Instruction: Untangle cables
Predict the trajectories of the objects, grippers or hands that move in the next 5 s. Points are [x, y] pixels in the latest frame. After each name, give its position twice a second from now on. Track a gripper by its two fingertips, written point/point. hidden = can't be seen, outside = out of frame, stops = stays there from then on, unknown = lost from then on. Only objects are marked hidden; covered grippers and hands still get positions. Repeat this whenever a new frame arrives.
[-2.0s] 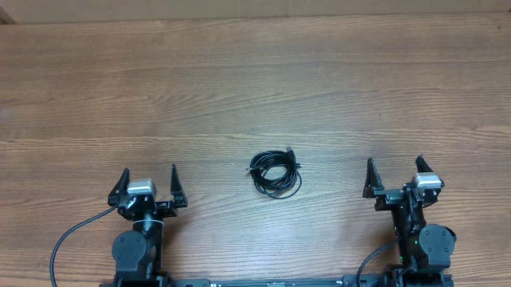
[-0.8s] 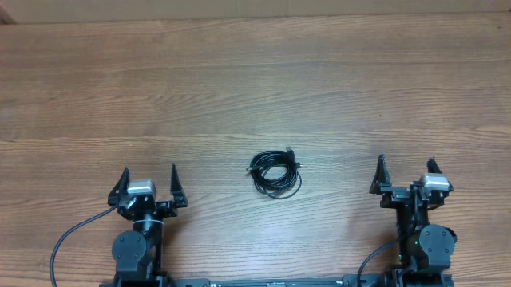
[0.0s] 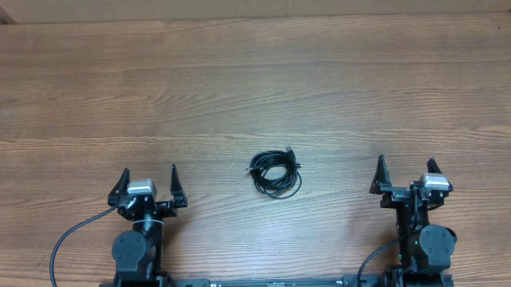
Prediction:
robot's left gripper: [129, 170]/[172, 166] [172, 169]/[203, 173] [177, 167]/[206, 197] [154, 171]/[200, 177] [192, 166]/[233, 167] [210, 166]/[260, 165] [234, 169]/[279, 170] [205, 183]/[255, 182] [230, 187]/[273, 181] [239, 197]/[280, 190] [249, 195]/[289, 191]

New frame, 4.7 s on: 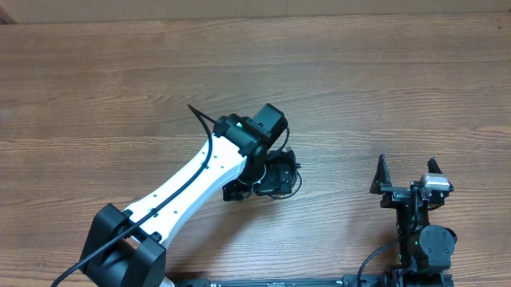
robot's left gripper: [243, 198]/[284, 193] [248, 194]/[289, 190] [251, 195]/[291, 192] [256, 190]/[296, 187] [256, 190]/[296, 187] [256, 190]/[296, 187] [255, 190]/[295, 187] [255, 190]/[295, 187] [255, 190]/[295, 187] [253, 189]/[293, 184] [236, 181]/[273, 167]

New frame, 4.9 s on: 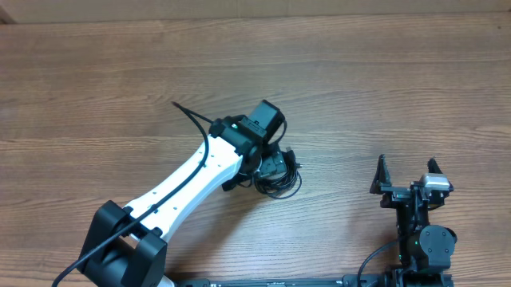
long black cable: [275, 170] [274, 172] [272, 174] [276, 170] [280, 164] [285, 157] [282, 144] [267, 136] [255, 121] [257, 110] [259, 123]
black cable with silver USB plug: [274, 169] [273, 171] [272, 173] [275, 171] [280, 168] [285, 165] [281, 156] [269, 150] [260, 142] [258, 140] [264, 149]
short thin black cable: [279, 175] [278, 178] [276, 180] [279, 178] [283, 176] [287, 174] [291, 159] [277, 151] [262, 141] [259, 144] [269, 159]
robot's left gripper: [236, 180]/[273, 167] [241, 192]/[273, 180] [249, 188]/[263, 182] [251, 188]/[263, 183] [259, 183]/[259, 183] [268, 158]/[268, 158] [240, 130]/[240, 129] [253, 84]/[253, 84] [218, 77]/[218, 77] [260, 15]/[260, 15] [255, 45]/[255, 45]

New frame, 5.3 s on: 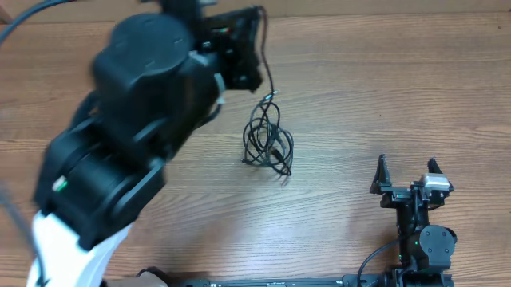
long black cable: [265, 108] [252, 105] [258, 105] [276, 114] [243, 129] [208, 145] [219, 166] [224, 172] [225, 168] [224, 166] [220, 166]
black cable with silver USB plug: [267, 137] [246, 138] [235, 142] [237, 147] [235, 150] stops
short thin black cable: [272, 151] [258, 135] [275, 142] [315, 162] [308, 156] [294, 153] [294, 149] stops
robot's left gripper: [247, 12]/[248, 12] [162, 52]/[162, 52] [314, 2]/[314, 2] [221, 54]/[222, 54] [176, 34]/[176, 33] [157, 93]/[157, 93] [211, 103]/[213, 102] [199, 109]/[249, 105] [171, 113]/[225, 101] [165, 110]/[220, 100] [163, 110]/[218, 99]

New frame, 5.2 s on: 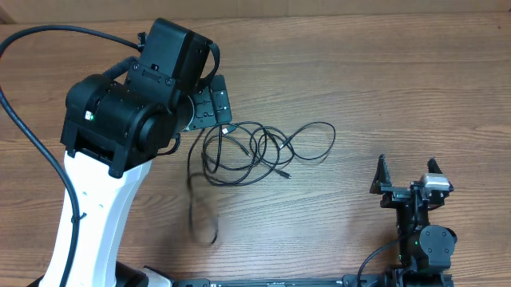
long black cable: [219, 166] [205, 170] [196, 172] stops
robot's left gripper: [164, 109]/[218, 99] [172, 112]/[226, 103] [205, 123]/[256, 125] [207, 143]/[256, 145] [197, 147]/[247, 148] [156, 152]/[210, 141] [168, 143]/[221, 134] [176, 142]/[227, 132] [175, 142]/[225, 131] [133, 142]/[180, 119] [111, 153]/[154, 127]
robot's right gripper: [383, 158]/[428, 160] [383, 158]/[428, 160] [383, 158]/[428, 160] [383, 158]/[428, 160] [351, 170]/[391, 155] [332, 206]/[362, 166] [353, 180]/[391, 139] [330, 152]/[340, 137] [283, 159]/[322, 154] [269, 139]/[307, 137] [264, 150]/[288, 144]

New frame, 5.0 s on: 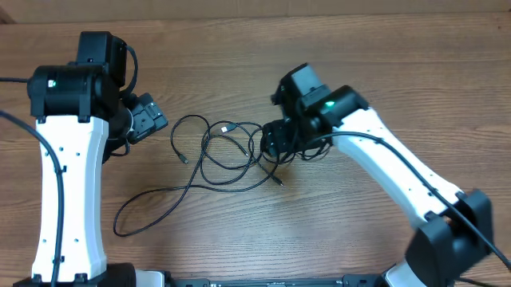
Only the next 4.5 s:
short thin black cable: [290, 147] [290, 147] [290, 148] [283, 148] [258, 120] [295, 92] [330, 79] [365, 66] [382, 56] [381, 59]
robot's right gripper: [264, 150]/[288, 144] [254, 155]/[275, 149] [263, 160]/[270, 158] [268, 139]/[268, 139] [268, 92]/[268, 92] [317, 52]/[317, 52] [422, 9]/[422, 9] [463, 8]/[463, 8] [418, 7]/[418, 7] [416, 8]/[416, 8]

